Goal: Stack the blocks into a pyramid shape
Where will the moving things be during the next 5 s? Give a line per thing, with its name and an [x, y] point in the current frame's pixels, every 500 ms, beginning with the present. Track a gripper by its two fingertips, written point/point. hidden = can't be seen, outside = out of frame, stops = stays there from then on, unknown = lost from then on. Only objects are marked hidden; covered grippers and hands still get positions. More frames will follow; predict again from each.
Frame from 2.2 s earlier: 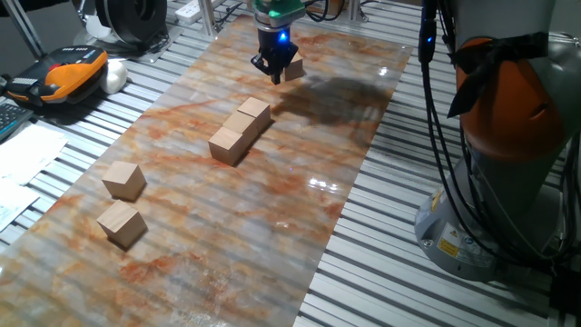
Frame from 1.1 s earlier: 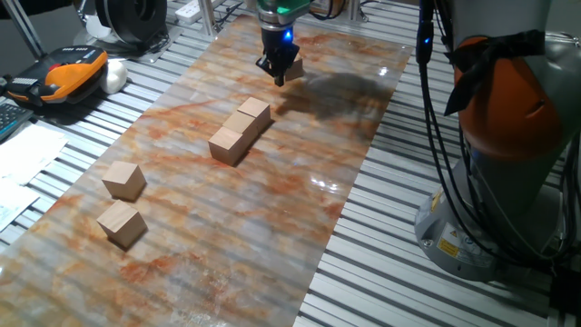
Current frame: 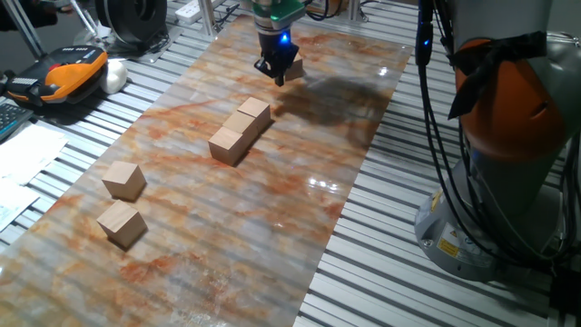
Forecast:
gripper: [279, 83]/[279, 83] [279, 83]/[279, 83] [279, 83]/[279, 83] [280, 81]/[280, 81] [283, 76]/[283, 76] [287, 67]/[287, 67] [286, 64]/[287, 64] [279, 64]/[293, 59] [277, 55]/[300, 49] stops

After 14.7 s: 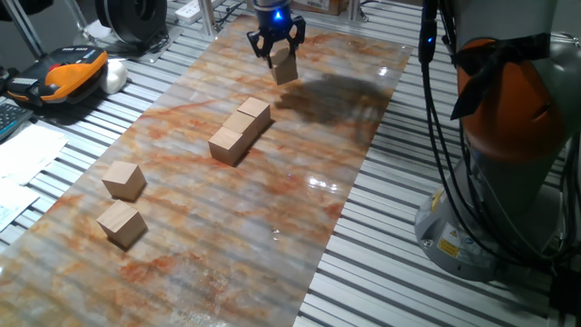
wooden block: [283, 67] [282, 67] [282, 67] [282, 67] [282, 67] [282, 67] [281, 69] [276, 72] [271, 74] [264, 76] [259, 79]
gripper: [271, 65]/[291, 58] [272, 65]/[290, 58] [272, 66]/[289, 58] [273, 67]/[287, 57] [273, 66]/[288, 57] [272, 66]/[288, 57] [270, 68]/[286, 60] [266, 73]/[281, 65] [263, 72]/[277, 63] [255, 76]/[270, 66] [248, 78]/[263, 68]

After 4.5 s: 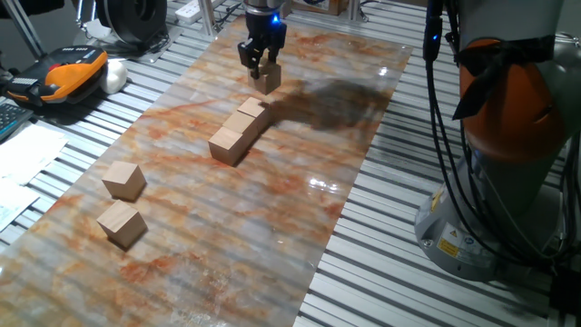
wooden block: [264, 76] [259, 79] [254, 81] [250, 83] [245, 88] [243, 92] [242, 95] [241, 97] [241, 102] stops
gripper: [254, 76]/[269, 66] [248, 78]/[263, 68] [245, 81]/[259, 71] [240, 84]/[254, 72] [237, 88]/[251, 76] [235, 93]/[249, 81] [233, 95]/[247, 83] [232, 98]/[246, 86] [232, 102]/[246, 89] stops

